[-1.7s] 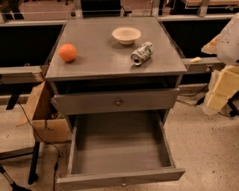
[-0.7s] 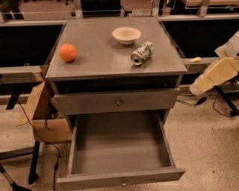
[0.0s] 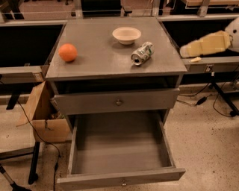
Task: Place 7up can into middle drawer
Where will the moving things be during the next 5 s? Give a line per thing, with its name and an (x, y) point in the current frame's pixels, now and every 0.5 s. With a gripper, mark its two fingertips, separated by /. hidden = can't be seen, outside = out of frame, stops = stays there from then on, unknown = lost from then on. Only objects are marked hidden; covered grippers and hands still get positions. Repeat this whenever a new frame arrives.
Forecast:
robot gripper with yellow fingers: (181, 52)/(223, 44) (176, 39)/(218, 37) (171, 25)/(213, 30) (153, 25)/(198, 35) (136, 27)/(183, 40) (118, 31)/(165, 46) (111, 35)/(156, 49) (111, 41)/(154, 52) (115, 49)/(153, 56) (122, 55)/(151, 59) (128, 55)/(150, 57)

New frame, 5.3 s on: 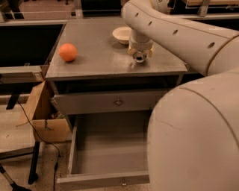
silver and green 7up can: (140, 50) (150, 45) (158, 43) (160, 46) (159, 46) (160, 65) (158, 91) (149, 111) (143, 118) (142, 129) (139, 137)
robot gripper with yellow fingers: (130, 53)/(150, 56) (139, 49)/(161, 52) (147, 47)/(169, 51) (148, 51)/(170, 55) (147, 51)/(170, 55) (149, 70)/(171, 72) (148, 96)/(168, 98) (140, 114)/(159, 117) (134, 121)/(152, 125) (134, 131)/(150, 135) (131, 138)/(147, 143)

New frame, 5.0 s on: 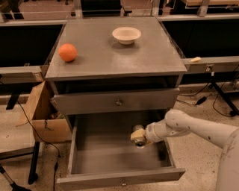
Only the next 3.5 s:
silver and green 7up can: (139, 137) (137, 137) (134, 139) (127, 144) (113, 150) stops
robot gripper with yellow fingers: (131, 138)/(147, 143) (129, 138)/(144, 144) (125, 140)/(141, 146) (121, 140)/(140, 149) (117, 137)/(144, 152) (125, 138)/(154, 154) (138, 144)/(172, 163) (148, 141)/(186, 163)

